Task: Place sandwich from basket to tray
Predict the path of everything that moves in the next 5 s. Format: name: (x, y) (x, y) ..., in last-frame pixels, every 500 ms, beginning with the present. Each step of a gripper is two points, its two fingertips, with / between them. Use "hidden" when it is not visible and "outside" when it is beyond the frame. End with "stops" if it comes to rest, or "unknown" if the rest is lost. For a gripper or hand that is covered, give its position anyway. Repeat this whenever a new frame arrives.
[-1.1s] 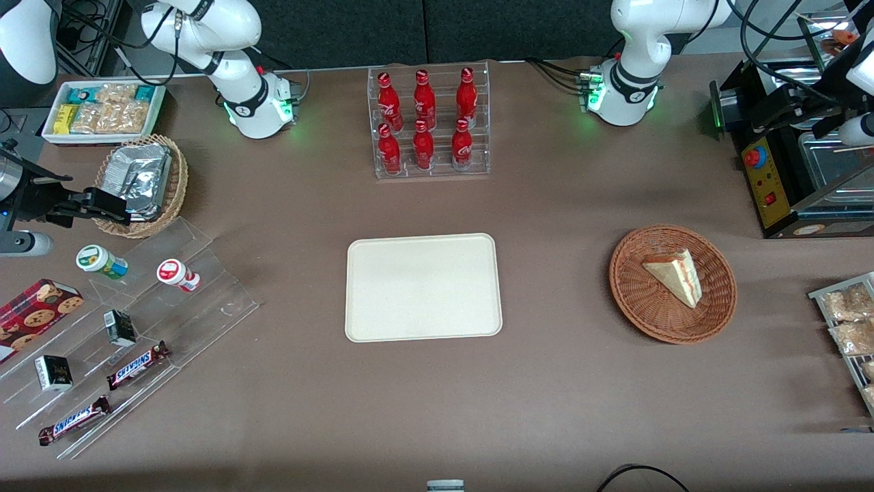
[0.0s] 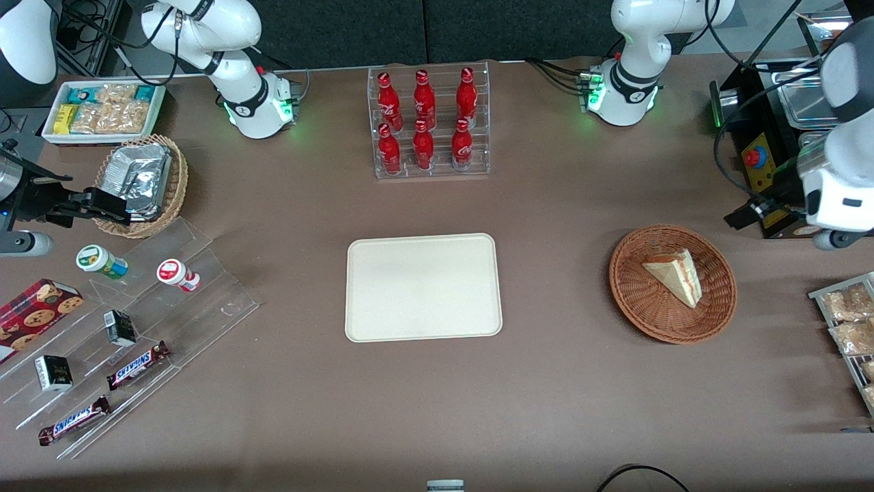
triangular sandwich: (676, 276) (676, 276) (676, 276) (676, 276) (676, 276) (675, 277) (674, 279) (647, 277) (582, 268) (516, 260) (464, 274)
gripper: (731, 220)/(770, 193) (706, 245)/(731, 215) (700, 257)/(719, 228) (685, 274)/(700, 244) (669, 275)/(685, 247) (666, 273)/(680, 249) (672, 269)/(675, 262) (663, 257)/(668, 251) (606, 231)/(613, 226) (507, 229)/(515, 225) (458, 246)/(466, 244)

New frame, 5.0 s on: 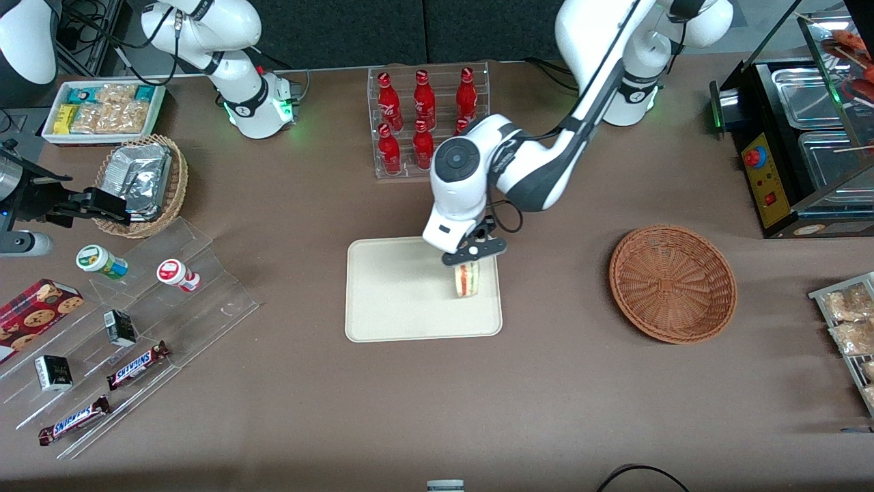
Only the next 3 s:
triangular sandwich: (466, 273) (449, 277) stops
gripper: (460, 247)/(468, 244) (444, 253)/(452, 251) (445, 258)/(450, 256) (437, 261)/(457, 255) (447, 251)/(487, 236) (515, 233)/(559, 210) (638, 200)/(691, 180)

